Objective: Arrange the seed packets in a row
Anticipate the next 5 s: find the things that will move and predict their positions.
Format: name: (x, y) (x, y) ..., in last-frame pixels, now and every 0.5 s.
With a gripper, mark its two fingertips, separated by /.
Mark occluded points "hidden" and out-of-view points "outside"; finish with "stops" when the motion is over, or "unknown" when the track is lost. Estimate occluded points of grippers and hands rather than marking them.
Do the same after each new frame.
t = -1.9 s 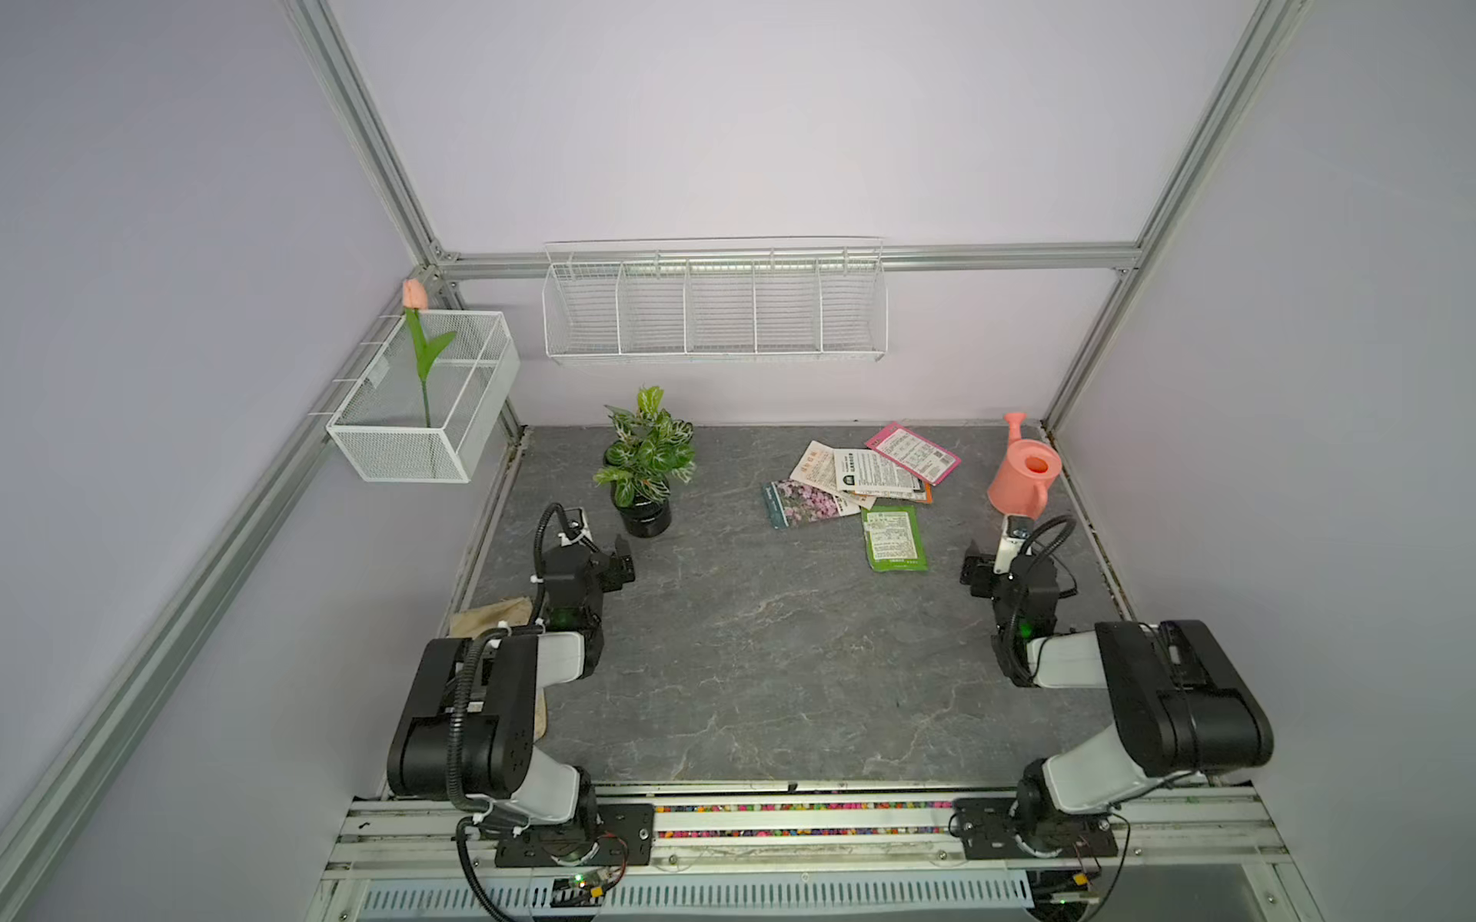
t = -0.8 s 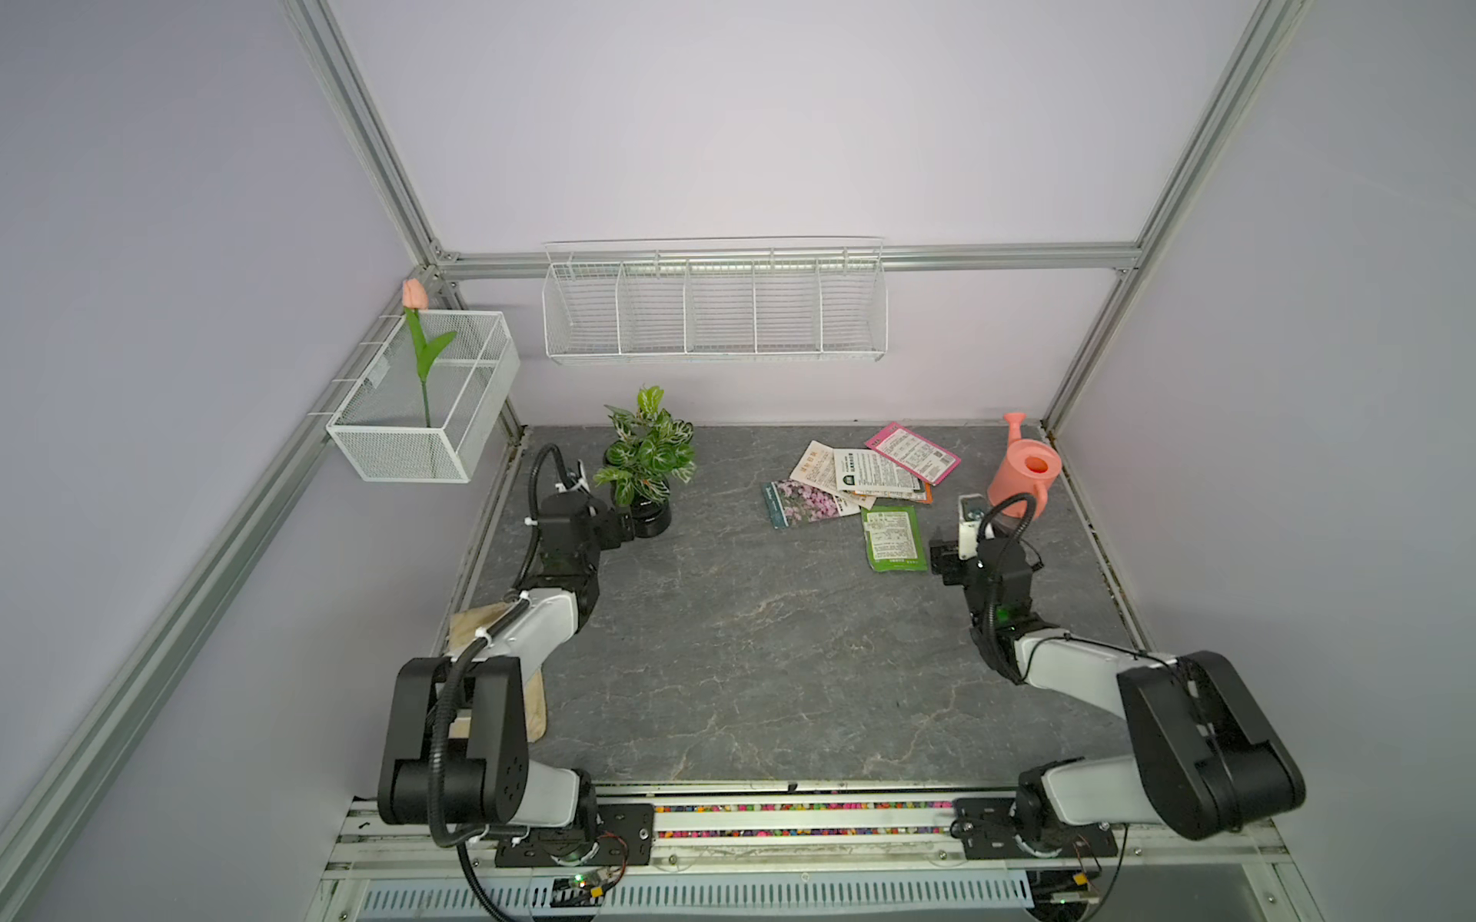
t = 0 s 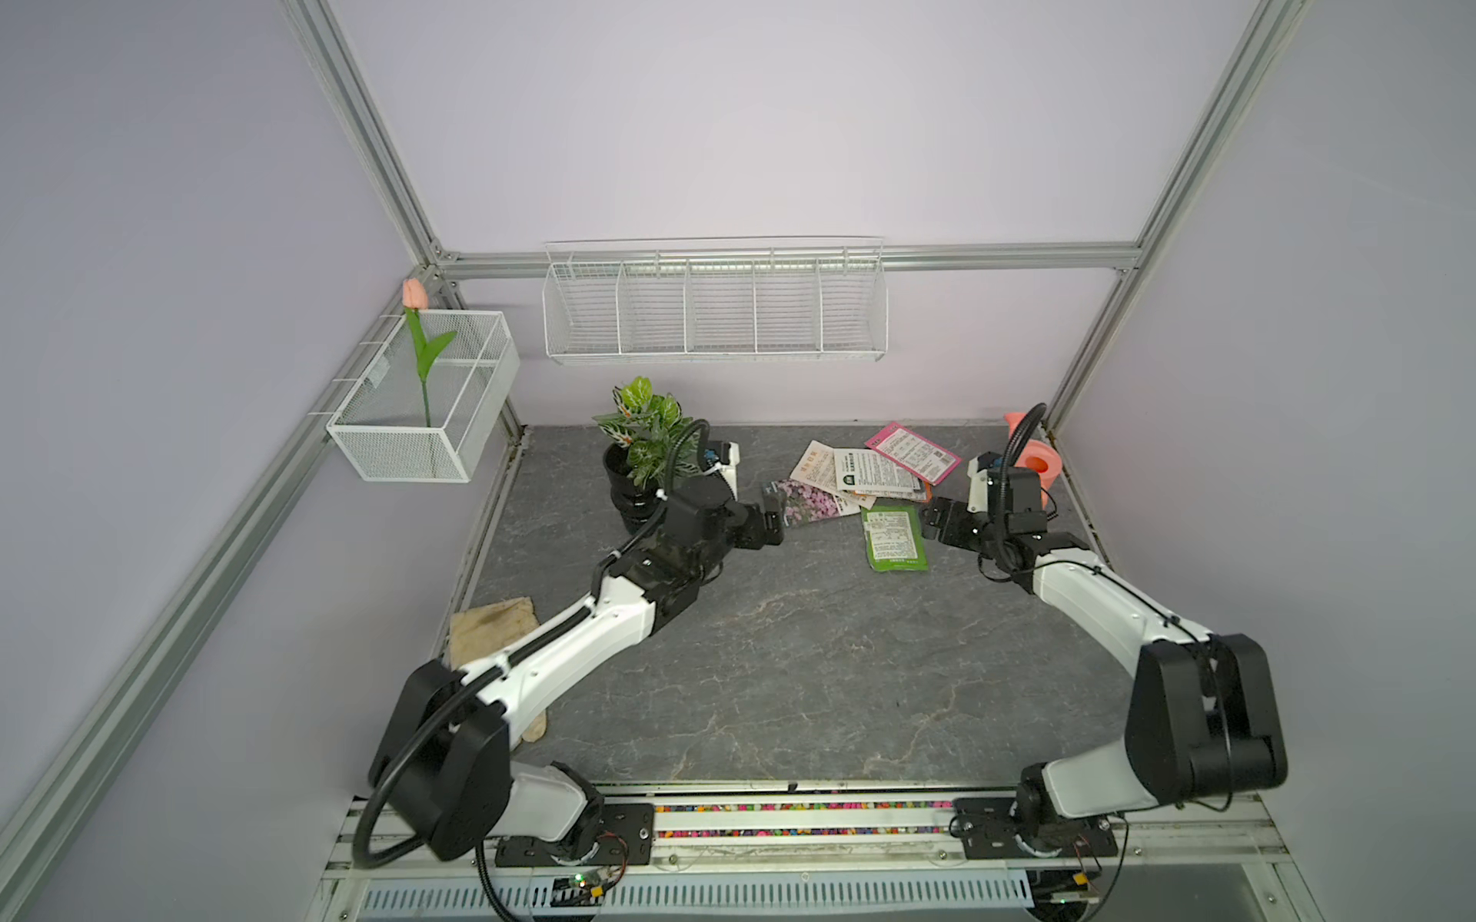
green seed packet with pink flowers: (895, 539) (895, 539) (894, 538) (894, 537) (898, 527) (880, 465) (877, 494) (874, 523) (870, 543) (863, 529) (804, 539)
robot's left gripper: (727, 494)/(784, 497) (819, 518)/(862, 517) (852, 543)/(892, 540) (875, 548)/(885, 546) (879, 525)/(880, 525) (852, 475)/(852, 473) (838, 489)/(838, 487) (829, 534)/(829, 532) (839, 542)/(839, 540) (834, 552)/(846, 521) (727, 538)/(770, 519)
robot's right gripper: (921, 512)/(968, 523) (905, 528)/(940, 551) (897, 524)/(924, 547) (897, 523)/(914, 543) (920, 522)/(943, 547) (879, 557)/(923, 547) (880, 579)/(933, 553) (876, 572)/(932, 540) (864, 566)/(891, 544) (874, 558)/(876, 556) (809, 534)/(810, 534)

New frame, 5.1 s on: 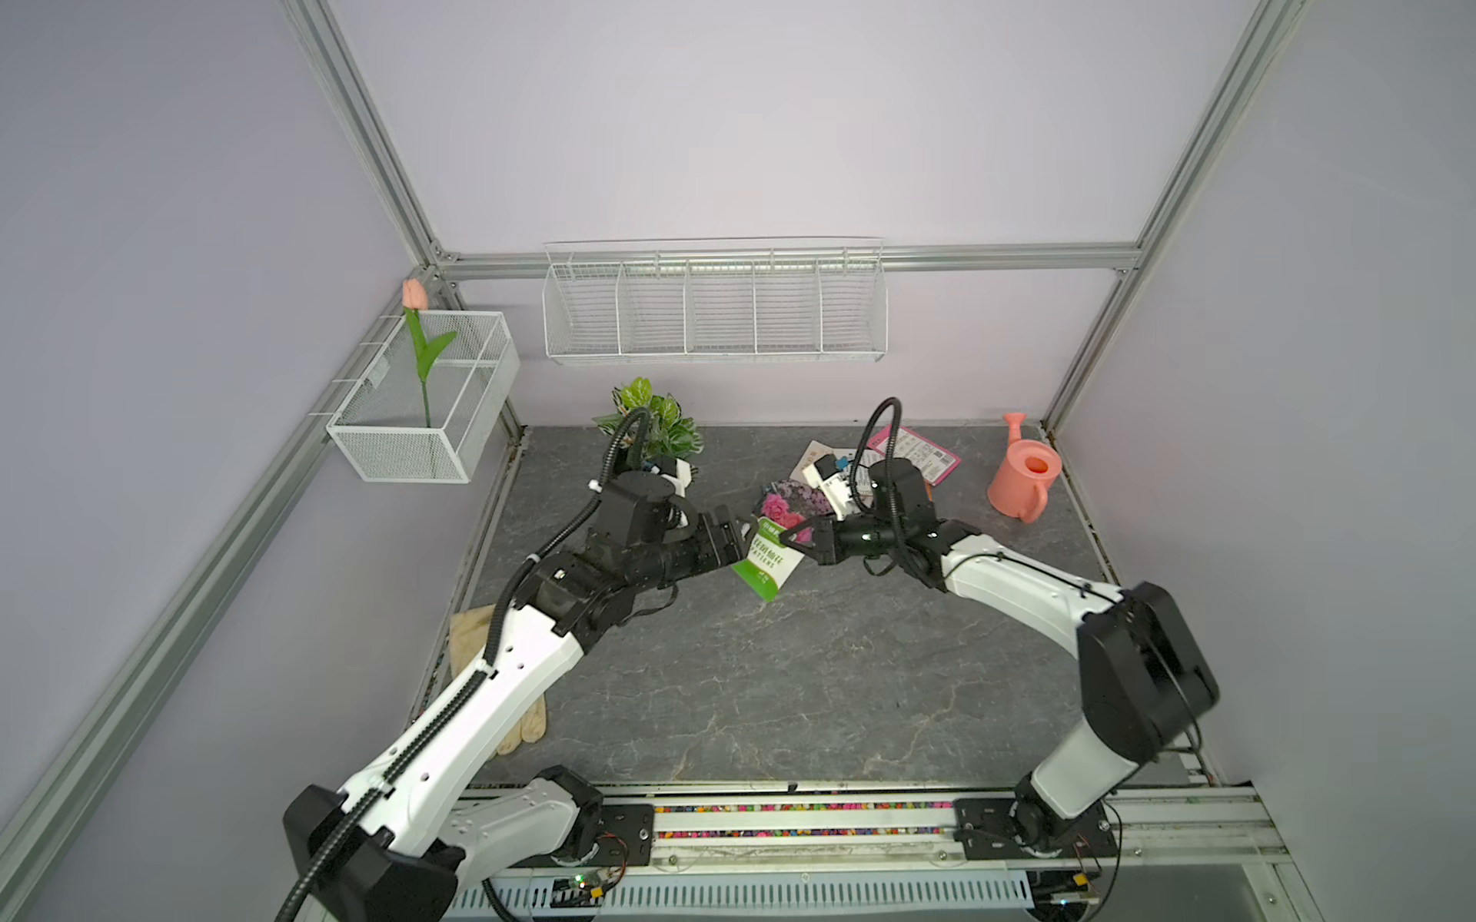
green seed packet with pink flowers: (777, 549) (660, 645) (630, 657) stops
robot's left gripper: (708, 540)/(754, 523) (652, 548)/(708, 534) (640, 557)/(699, 545) (639, 561)/(697, 549) (635, 567)/(694, 555) (631, 571)/(691, 557) (628, 571)/(687, 557) (644, 565)/(701, 552) (734, 536)/(789, 526) (796, 508)/(847, 502) (786, 487)/(831, 478)
robot's right gripper: (778, 540)/(780, 539) (668, 619)/(668, 620) (633, 632)/(635, 632) (624, 648)/(645, 644) (683, 612)/(725, 595) (641, 660)/(681, 646) (632, 662)/(671, 653) (685, 634)/(720, 628) (828, 502)/(867, 511) (888, 447)/(926, 458) (863, 442)/(898, 453)

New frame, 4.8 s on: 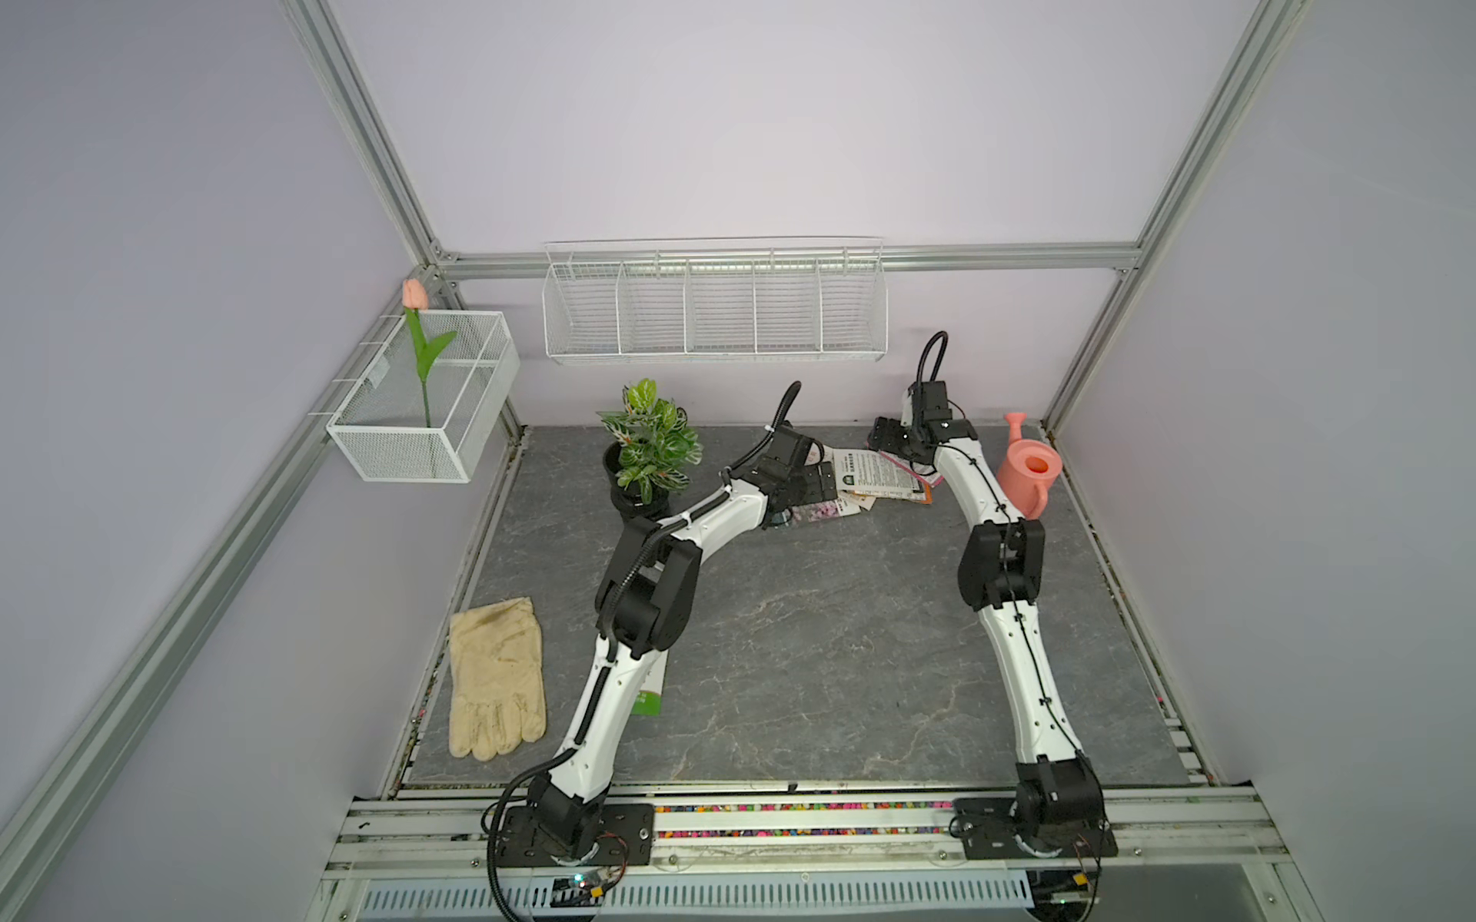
yellow marigold seed packet: (876, 473) (844, 502) (837, 515) stops
pink-bordered seed packet: (913, 452) (890, 493) (884, 511) stops
orange-bordered seed packet: (890, 482) (849, 514) (841, 527) (836, 536) stops
beige seed packet: (833, 475) (814, 484) (808, 490) stops
robot's left gripper: (787, 489)/(834, 481) (792, 491)/(836, 481) (801, 525)/(833, 515) (785, 514)/(806, 509) (780, 517)/(819, 508) (789, 529)/(819, 521) (817, 523)/(819, 523) (778, 534)/(815, 523) (786, 533)/(819, 522) (787, 534)/(815, 524) (800, 525)/(818, 519)
robot's right gripper: (871, 436)/(907, 446) (831, 474)/(867, 484) (827, 496)/(859, 510) stops

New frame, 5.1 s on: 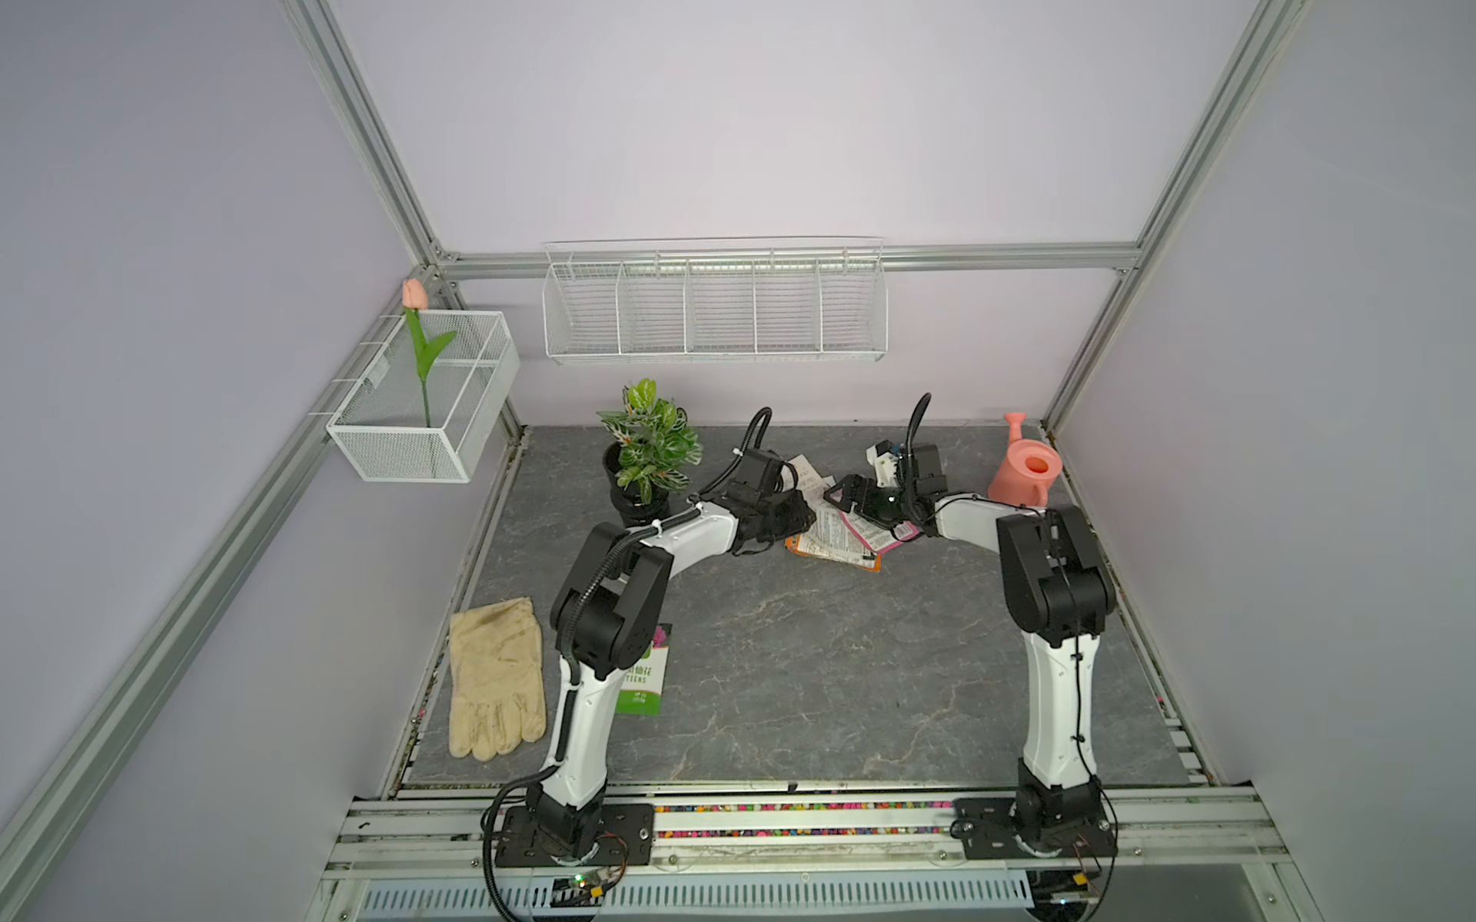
yellow marigold seed packet: (833, 523) (833, 526) (833, 489) (830, 521) (841, 526) (851, 531) (811, 581) (744, 644) (706, 663) stops
robot's left gripper: (807, 522)/(816, 518) (811, 520)/(813, 519) (817, 472)/(818, 471) (833, 514)/(834, 513) (835, 507)/(837, 505) (800, 511)/(841, 482) (719, 498)/(771, 477) (685, 518)/(738, 498) (673, 536)/(726, 516) (667, 544)/(719, 523) (666, 547)/(718, 526)
robot's right gripper: (824, 497)/(853, 511) (841, 527)/(878, 537) (865, 571)/(913, 554) (826, 568)/(869, 537) (852, 543)/(854, 541) (866, 542)/(868, 540) (830, 582)/(832, 581) (764, 652)/(765, 652) (722, 669)/(723, 670) stops

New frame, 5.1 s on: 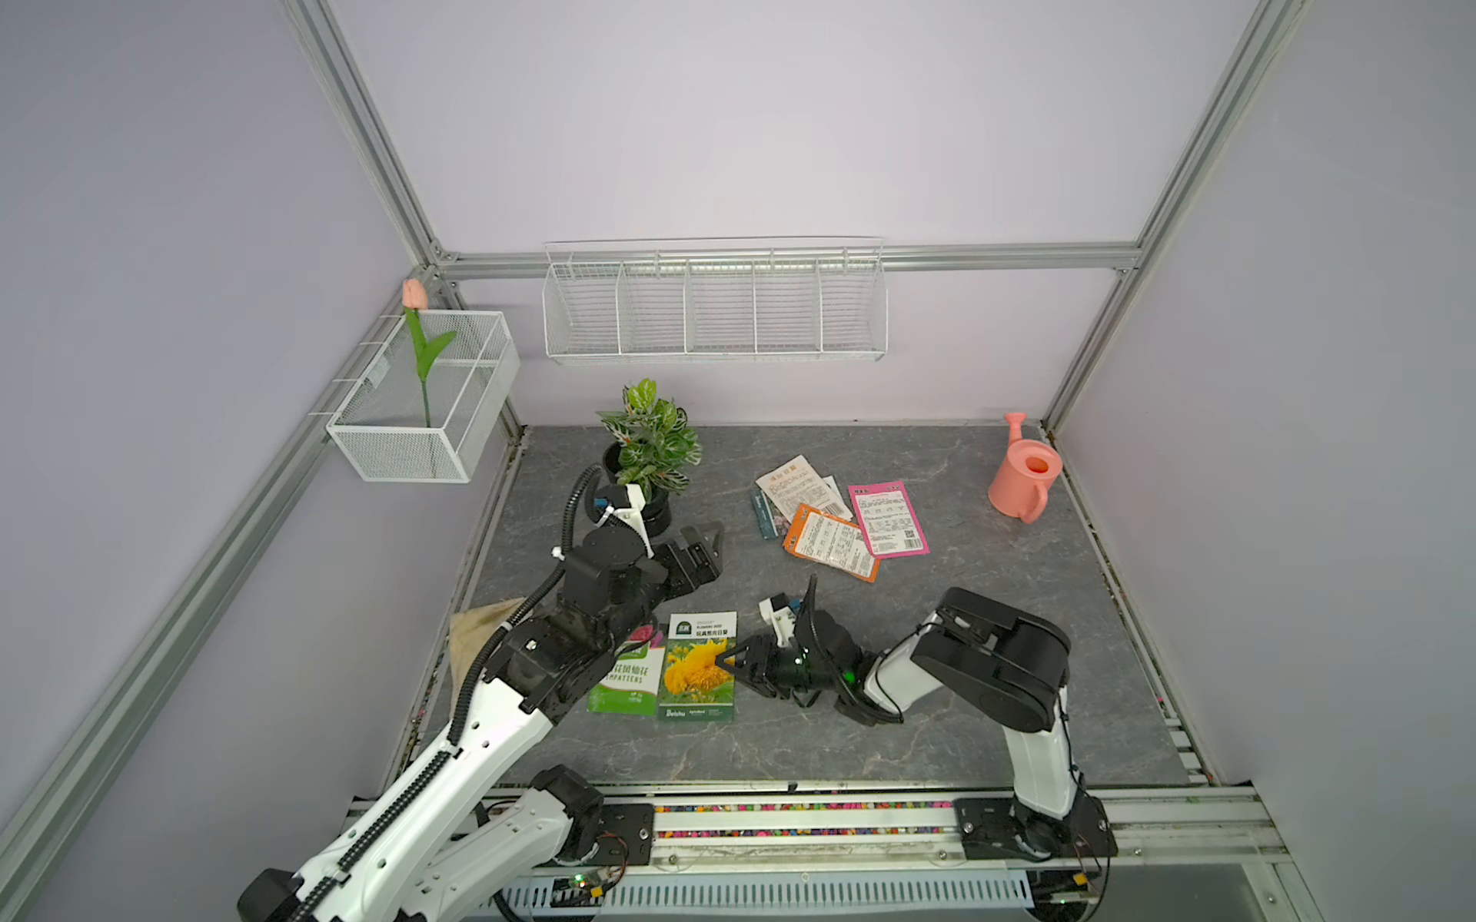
robot's left gripper: (666, 547)/(718, 526) (666, 547)/(719, 526) (692, 551)/(746, 535) (797, 511)/(850, 504) (855, 514)/(899, 510) stops
robot's right gripper: (716, 659)/(726, 669) (705, 652)/(734, 670) (775, 587)/(814, 596) (903, 488)/(939, 508) (905, 501)/(935, 526) (891, 489)/(915, 515) (895, 493)/(903, 518) (908, 495)/(912, 521) (909, 498)/(911, 517) (906, 505)/(905, 523) (890, 514)/(907, 540)

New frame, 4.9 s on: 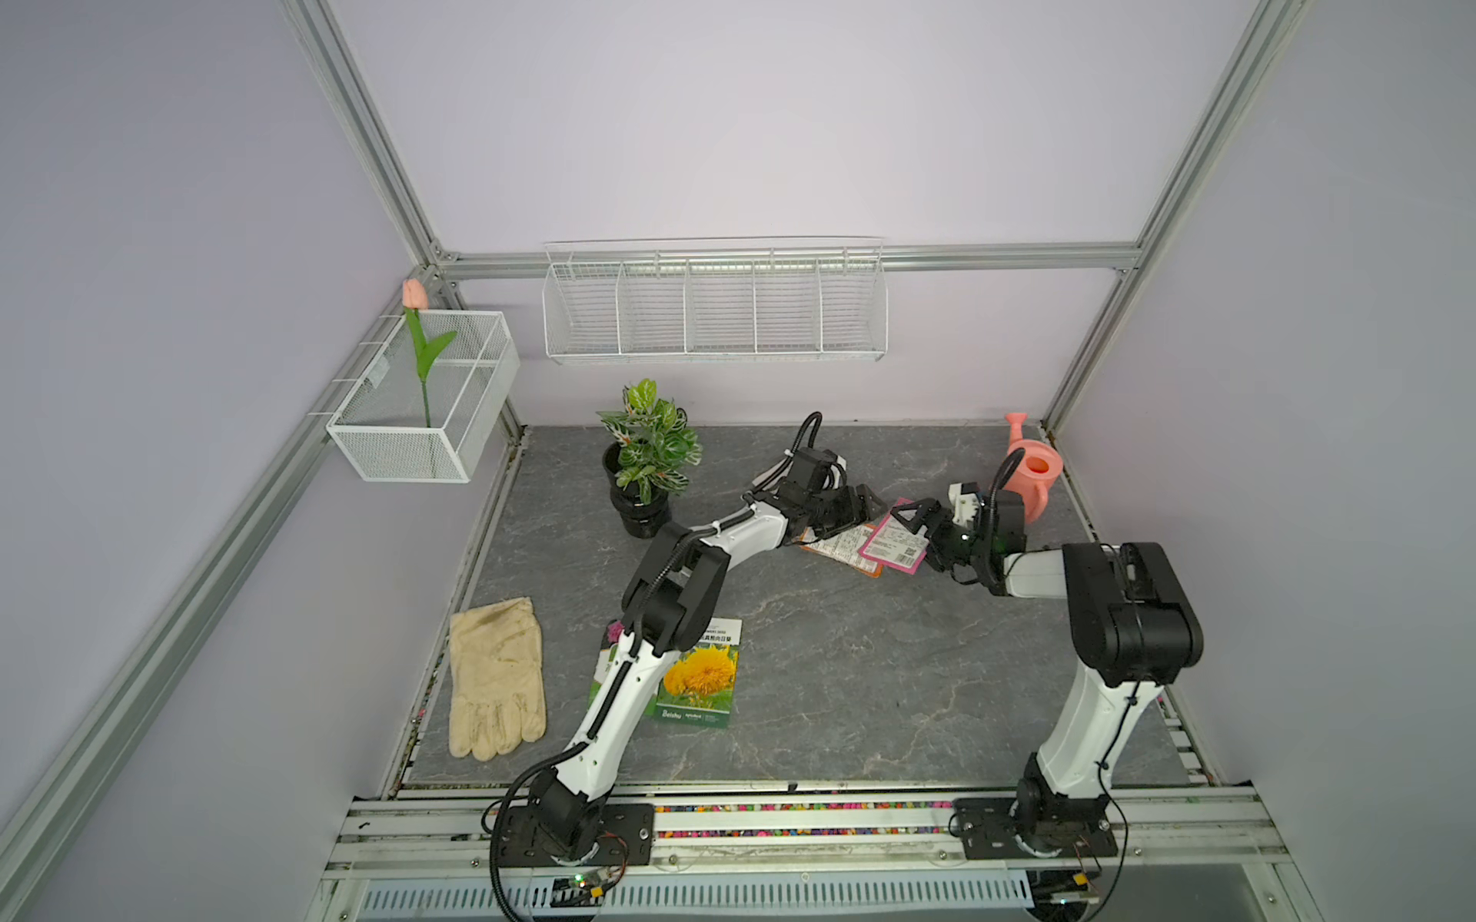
pink-bordered seed packet: (899, 537) (901, 529) (899, 524) (878, 533) (857, 521) (840, 516) (850, 523) (840, 584) (846, 592) (846, 569) (831, 611)
robot's left gripper: (859, 523)/(890, 510) (855, 528)/(886, 516) (831, 499)/(868, 497) (827, 495)/(866, 482) (831, 526)/(865, 495) (853, 516)/(854, 515) (828, 512)/(829, 511) (818, 573)/(819, 574) (825, 573)/(825, 574) (822, 545)/(823, 546) (768, 500)/(812, 506)
robot's right gripper: (892, 511)/(909, 538) (898, 542)/(902, 548) (915, 526)/(917, 527) (882, 558)/(884, 557) (876, 541)/(878, 540) (867, 548)/(870, 546) (863, 550)/(917, 525) (868, 549)/(903, 540) (854, 560)/(864, 560) (849, 568)/(851, 568) (841, 583)/(842, 583)

